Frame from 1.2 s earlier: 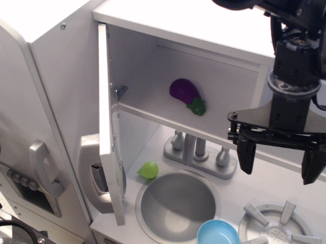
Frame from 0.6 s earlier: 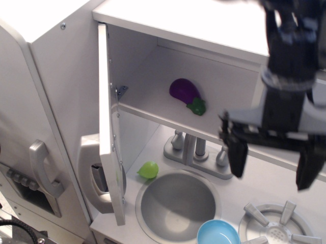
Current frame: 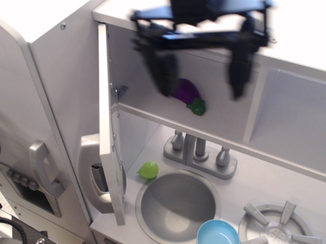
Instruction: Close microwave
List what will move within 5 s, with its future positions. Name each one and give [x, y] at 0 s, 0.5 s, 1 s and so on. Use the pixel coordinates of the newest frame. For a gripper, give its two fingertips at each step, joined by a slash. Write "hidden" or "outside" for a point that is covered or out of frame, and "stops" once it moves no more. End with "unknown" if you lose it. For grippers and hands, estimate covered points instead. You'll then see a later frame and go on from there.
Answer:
white toy microwave door: [110, 124] [110, 124] [110, 124] [124, 120] [159, 107] [174, 91] [174, 91] [174, 90] [175, 88] [177, 85] [178, 85]
black robot gripper: [167, 96]/[237, 99] [92, 109]/[148, 114] [72, 118]/[124, 123] [113, 129]/[166, 131] [178, 127]/[234, 125] [244, 130]/[312, 127] [204, 178]/[268, 193] [191, 146]/[247, 154] [187, 123]/[238, 128] [193, 116]/[243, 120] [169, 137]/[219, 146]

